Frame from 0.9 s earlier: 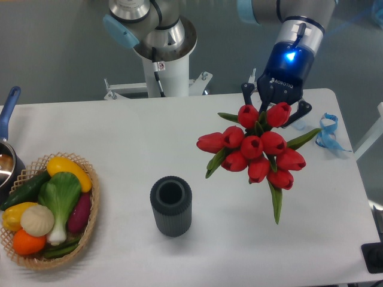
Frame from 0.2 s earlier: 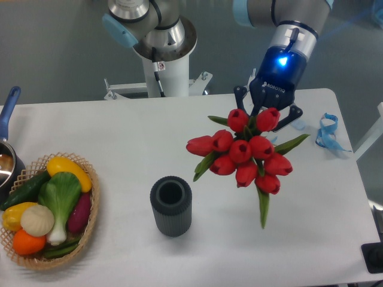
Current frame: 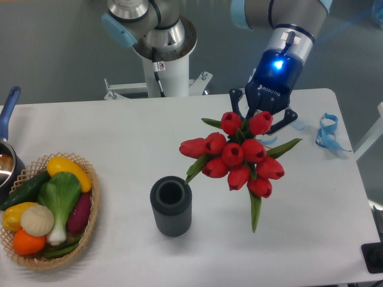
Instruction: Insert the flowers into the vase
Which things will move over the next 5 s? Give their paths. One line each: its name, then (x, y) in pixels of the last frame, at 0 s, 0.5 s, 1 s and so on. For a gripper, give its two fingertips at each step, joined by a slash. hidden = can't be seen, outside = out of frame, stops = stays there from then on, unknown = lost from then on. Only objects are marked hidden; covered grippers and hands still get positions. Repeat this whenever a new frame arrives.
red tulip bouquet: (239, 154) (194, 152) (162, 127) (152, 141) (151, 156) (153, 172) (153, 178) (153, 189) (156, 194) (157, 197) (157, 197)
gripper: (243, 150)/(241, 149) (211, 156)/(209, 155) (172, 148)/(170, 146) (161, 159)/(160, 158) (157, 172)/(155, 169) (158, 182)/(156, 179) (159, 188)/(157, 185) (166, 196)/(156, 185) (176, 199)/(157, 178) (206, 188)/(177, 162) (265, 146)/(229, 133)

